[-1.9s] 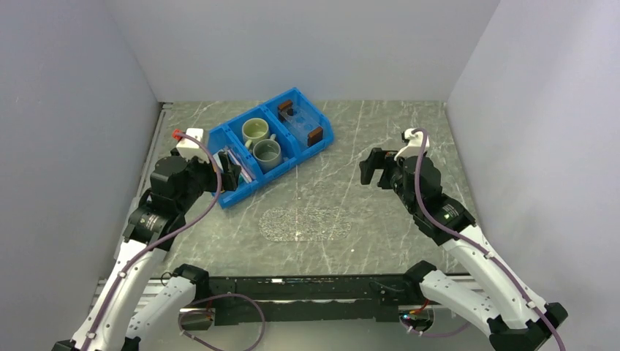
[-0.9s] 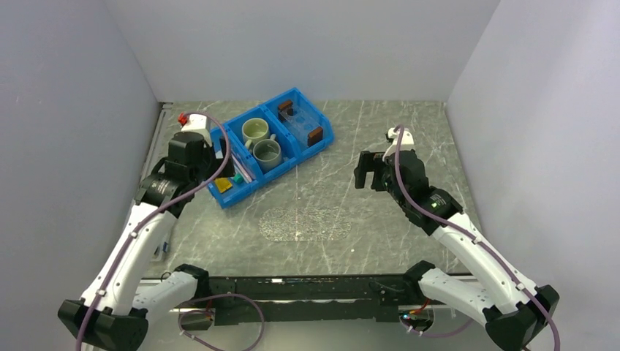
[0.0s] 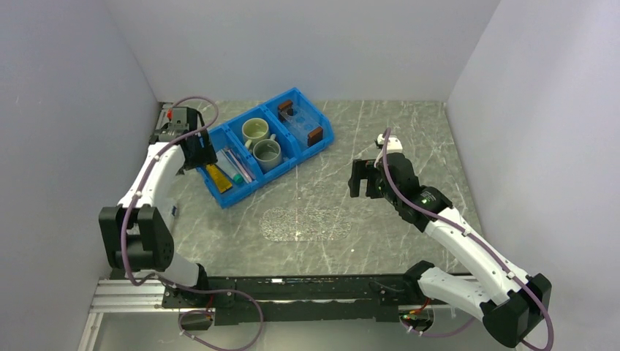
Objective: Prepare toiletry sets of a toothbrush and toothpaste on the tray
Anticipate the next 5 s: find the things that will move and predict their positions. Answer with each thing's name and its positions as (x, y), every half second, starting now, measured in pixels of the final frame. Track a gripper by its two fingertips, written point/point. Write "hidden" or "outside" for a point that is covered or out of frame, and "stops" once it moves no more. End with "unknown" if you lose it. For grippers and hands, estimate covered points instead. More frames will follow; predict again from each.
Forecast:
blue three-compartment bin: (269, 147) (269, 147) (269, 147) (269, 147) (269, 146) (288, 145) (301, 145) (303, 145) (310, 146) stops
light green mug: (255, 133) (255, 133) (255, 133) (255, 133) (260, 131) (282, 132) (299, 133) (304, 132) (311, 135) stops
grey mug: (267, 153) (267, 153) (267, 153) (267, 153) (269, 152) (288, 154) (299, 156) (301, 155) (308, 156) stops
clear holder with brown wooden ends: (300, 122) (300, 122) (300, 122) (301, 122) (307, 124) (329, 131) (347, 141) (350, 143) (358, 145) stops
yellow toothpaste tube: (219, 177) (219, 177) (219, 177) (217, 175) (218, 169) (236, 163) (248, 155) (251, 150) (258, 150) stops
white toothpaste tube with green cap: (229, 168) (229, 168) (229, 168) (228, 167) (230, 162) (247, 159) (260, 154) (264, 149) (272, 149) stops
pink and white toothbrushes: (239, 165) (239, 165) (239, 165) (239, 165) (241, 161) (259, 158) (271, 154) (274, 151) (281, 151) stops
robot's left gripper: (183, 172)/(209, 164) (188, 173)/(205, 167) (196, 171)/(203, 168) (198, 169)/(201, 168) (200, 162)/(203, 161) (219, 154)/(222, 154) (233, 143)/(236, 143) (236, 137)/(239, 137) (247, 136)/(250, 137) (241, 127)/(258, 130) (218, 147)/(243, 146)
robot's right gripper: (350, 182)/(379, 179) (349, 184)/(377, 181) (347, 189)/(375, 186) (346, 192)/(373, 188) (344, 194)/(370, 190) (342, 199)/(368, 194) (343, 203)/(368, 199) (345, 208)/(370, 204) (345, 209)/(370, 205) (348, 210)/(374, 207) (352, 213)/(379, 214)

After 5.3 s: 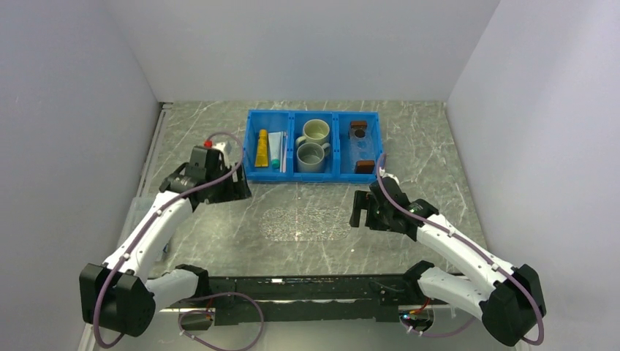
robot's left gripper: (228, 198)/(250, 194) (244, 219)/(263, 214) (251, 228)/(269, 221) (256, 229)/(273, 223) (261, 226)/(278, 221) (264, 222)/(281, 217) (264, 223)/(281, 218) (253, 209)/(273, 206) (226, 177)/(253, 182) (215, 186)/(243, 195) (216, 194)/(244, 202)
robot's right gripper: (351, 221)/(378, 224) (343, 221)/(369, 226) (338, 219)/(363, 224) (334, 219)/(358, 225) (331, 217)/(354, 222) (332, 213)/(356, 218) (335, 214)/(360, 219) (344, 192)/(371, 196) (346, 161)/(375, 162) (330, 137)/(356, 135) (336, 129)/(355, 127)

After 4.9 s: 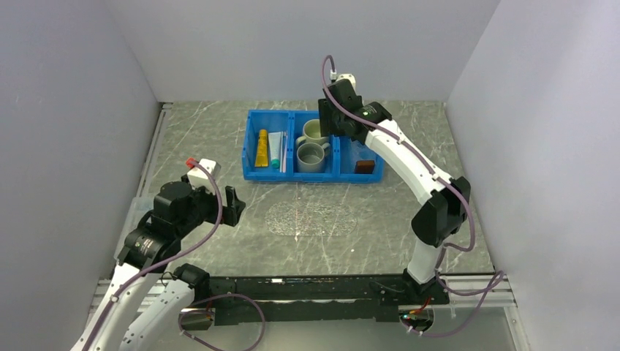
clear holder with brown wooden ends: (361, 146) (361, 146) (361, 146) (361, 146) (361, 146) (360, 146) (360, 144) (359, 142) (358, 154) (344, 192) (324, 210)
robot's right gripper: (328, 130)/(349, 127) (354, 129)/(368, 129) (350, 143)/(361, 143) (350, 146)/(361, 146) (351, 148)/(360, 148) (352, 147)/(358, 147) (351, 143)/(357, 143) (350, 133)/(357, 132) (348, 147)/(355, 147) (331, 186)/(338, 185) (312, 209)/(319, 208)

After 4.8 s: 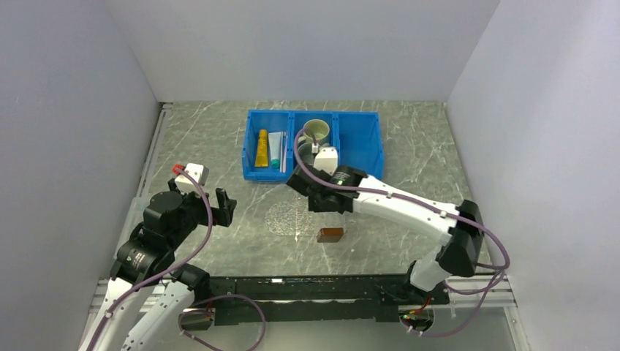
clear holder with brown wooden ends: (329, 208) (316, 213) stops
robot's right gripper: (317, 202)/(324, 202) (306, 209)/(313, 209) (302, 211)/(309, 211) (302, 210)/(309, 210) (301, 211)/(308, 211) (302, 210)/(308, 209) (301, 210)/(308, 209) (299, 209)/(310, 209) (299, 209)/(311, 208) (300, 199)/(313, 198) (309, 173)/(321, 171)

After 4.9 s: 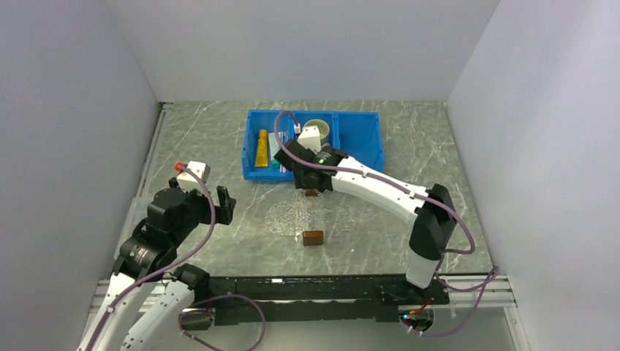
robot's right gripper: (306, 179)/(318, 178) (308, 158)/(318, 154) (303, 164)/(312, 157) (301, 159)/(308, 152) (301, 167)/(307, 161) (301, 167)/(304, 164) (300, 167)/(301, 166) (301, 164)/(302, 162) (300, 156)/(301, 155) (301, 144)/(303, 142) (321, 162)/(324, 161)

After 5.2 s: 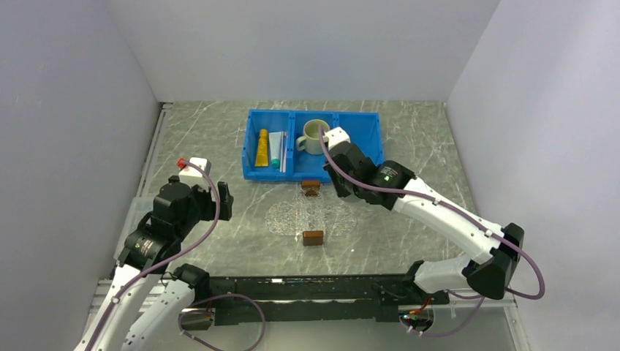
grey mug: hidden (354, 207) (351, 213) (347, 217) (344, 217) stops
robot's right gripper: (337, 182)/(340, 180) (342, 203)/(345, 202) (337, 206)/(339, 205) (334, 209)/(336, 209) (331, 209)/(333, 209) (329, 211)/(331, 210) (329, 212)/(332, 211) (329, 211)/(332, 210) (329, 211)/(331, 211) (328, 210)/(332, 209) (326, 205)/(332, 204)

